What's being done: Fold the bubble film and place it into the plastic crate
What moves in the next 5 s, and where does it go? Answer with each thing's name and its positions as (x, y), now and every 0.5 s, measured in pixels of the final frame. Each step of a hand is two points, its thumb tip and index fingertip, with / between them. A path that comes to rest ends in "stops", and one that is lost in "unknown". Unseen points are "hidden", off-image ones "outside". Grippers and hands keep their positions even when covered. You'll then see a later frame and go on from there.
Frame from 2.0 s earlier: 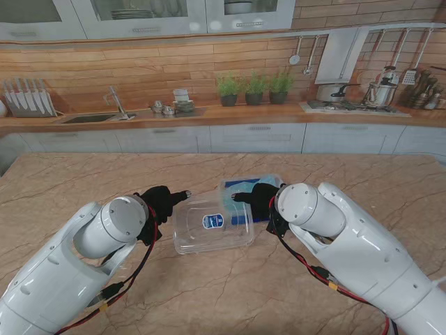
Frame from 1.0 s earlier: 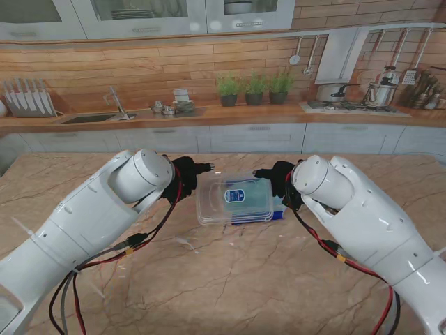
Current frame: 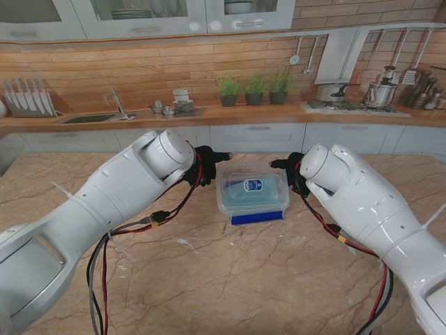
clear plastic lid with label: (252, 186) (254, 187) (254, 190) (250, 192) (250, 192) (251, 191) (251, 192) (244, 207) (236, 216) (236, 216) (227, 218)
plastic crate with blue latches: (253, 200) (253, 200) (253, 200) (251, 200) (251, 200) (252, 199) (252, 200) (245, 214) (236, 223) (236, 223) (227, 225)
light blue bubble film: (252, 195) (252, 195) (252, 195) (249, 196) (250, 196) (251, 195) (250, 196) (243, 210) (236, 218) (236, 218) (228, 221)
left robot hand: (231, 156)/(217, 171) (233, 158)/(218, 172) (231, 166)/(217, 181) (232, 170)/(217, 186) (229, 174)/(214, 191) (221, 187)/(209, 206) (222, 207)/(211, 228) (233, 225)/(224, 246) (226, 236)/(216, 254) stops
right robot hand: (270, 164)/(287, 174) (271, 166)/(289, 175) (270, 170)/(287, 179) (271, 172)/(286, 187) (272, 171)/(287, 187) (267, 164)/(284, 177) (256, 165)/(276, 174) (255, 182)/(273, 190) (258, 203)/(275, 210) (261, 190)/(276, 199) (249, 195)/(266, 203)

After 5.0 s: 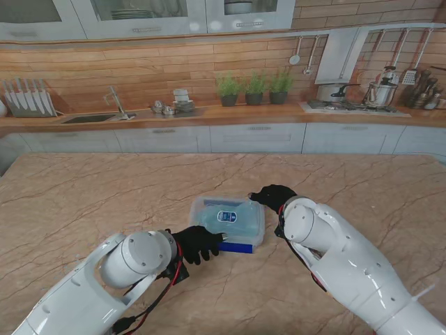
left robot hand: (226, 236)/(216, 254) (217, 229)/(203, 243) (215, 222)/(199, 232) (215, 222)/(199, 233) (215, 222)/(199, 234) (216, 222)/(199, 236) (216, 223)/(199, 237) (216, 223)/(199, 238) (217, 223)/(199, 238) (211, 216)/(196, 228) (201, 205)/(189, 223)
right robot hand: (249, 195)/(266, 203) (252, 219)/(264, 226) (254, 221)/(266, 234) (250, 200)/(261, 214) (240, 194)/(254, 213) (237, 195)/(253, 210) (235, 196)/(251, 207) (234, 199)/(251, 203) (233, 200)/(249, 197) (234, 199)/(249, 196) (235, 198)/(250, 197)

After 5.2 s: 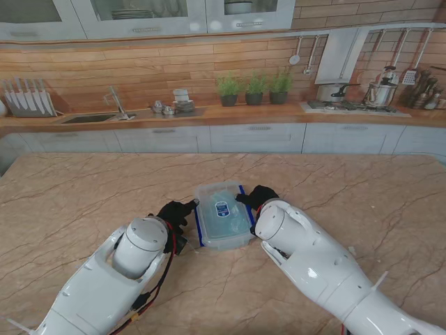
left robot hand: (198, 202)/(186, 223) (202, 201)/(191, 220) (206, 200)/(196, 218) (203, 200)/(193, 211) (201, 200)/(191, 212) (204, 204)/(192, 214) (213, 211)/(197, 215) (215, 211)/(198, 211) (213, 208)/(198, 208) (212, 207)/(196, 208) (200, 198)/(182, 202)
right robot hand: (236, 198)/(250, 197) (236, 198)/(251, 197) (236, 199)/(251, 198) (235, 199)/(251, 198) (235, 199)/(251, 198) (235, 199)/(251, 199) (235, 200)/(251, 200) (234, 202)/(251, 201) (231, 200)/(248, 199) (231, 200)/(249, 200) (243, 194)/(260, 199)

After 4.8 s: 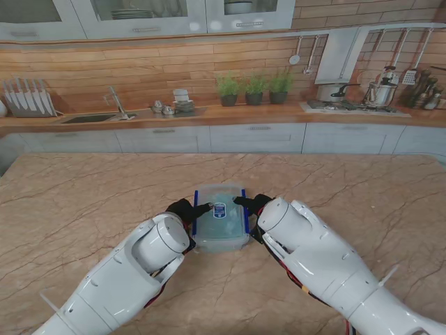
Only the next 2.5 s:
left robot hand: (212, 205)/(193, 207) (181, 185)/(168, 186) (168, 191)/(164, 175) (176, 225)/(174, 186) (179, 235)/(180, 192) (180, 235)/(181, 194)
right robot hand: (233, 200)/(252, 202) (260, 189)/(272, 191) (270, 200)/(274, 185) (258, 230)/(258, 192) (255, 247)/(251, 203) (256, 248)/(251, 202)

